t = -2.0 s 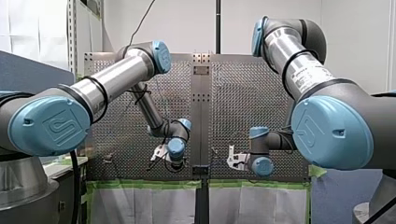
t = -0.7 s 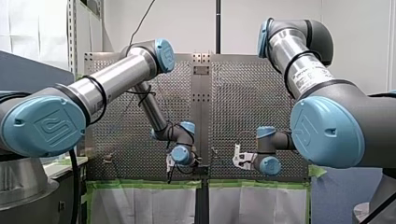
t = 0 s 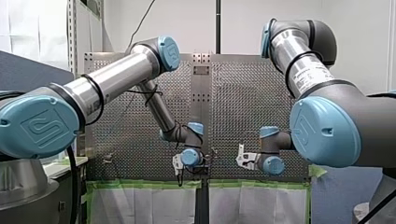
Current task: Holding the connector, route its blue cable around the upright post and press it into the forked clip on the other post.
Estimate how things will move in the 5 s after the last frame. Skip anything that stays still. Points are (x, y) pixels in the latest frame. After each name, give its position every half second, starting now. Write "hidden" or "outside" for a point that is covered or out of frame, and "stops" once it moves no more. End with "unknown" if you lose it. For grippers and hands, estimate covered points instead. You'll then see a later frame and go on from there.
robot's left gripper: (201, 159) (201, 159) (201, 159) (201, 159) (203, 157) (205, 152) (205, 152) (206, 152) (204, 156) (203, 156) (204, 160)

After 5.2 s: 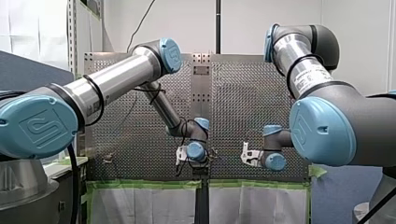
thin blue cable with connector: (205, 163) (207, 158) stops
robot's left gripper: (204, 157) (205, 149) (205, 148) (203, 150) (202, 150) (205, 161) (209, 155) (209, 155) (207, 155) (204, 152) (201, 154)

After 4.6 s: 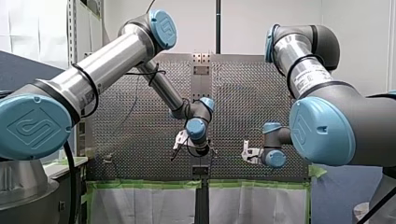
robot's left gripper: (204, 151) (201, 154) (206, 155) (206, 155) (205, 159) (204, 162) (204, 161) (203, 160) (202, 160) (205, 160) (207, 159)
robot's right gripper: (256, 154) (256, 158) (255, 159) (254, 152) (252, 148) stops

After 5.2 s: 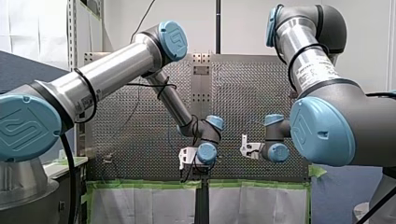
robot's left gripper: (207, 159) (209, 154) (206, 154) (206, 156) (205, 153) (205, 153) (205, 153) (204, 149) stops
robot's right gripper: (254, 149) (255, 150) (255, 152) (256, 155) (256, 156) (256, 156) (259, 154) (263, 153) (265, 151) (266, 145) (270, 144)

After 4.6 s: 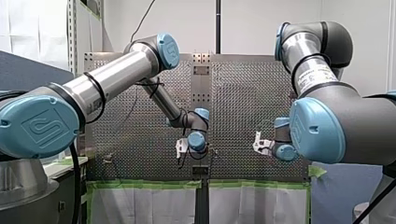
robot's left gripper: (203, 149) (203, 149) (202, 151) (204, 151) (208, 153) (212, 153) (212, 153) (214, 146) (209, 135) (204, 128) (198, 121)

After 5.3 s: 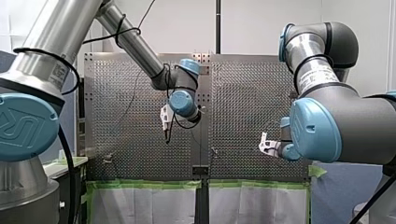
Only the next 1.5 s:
robot's left gripper: (195, 116) (189, 109) (181, 104) (173, 97)

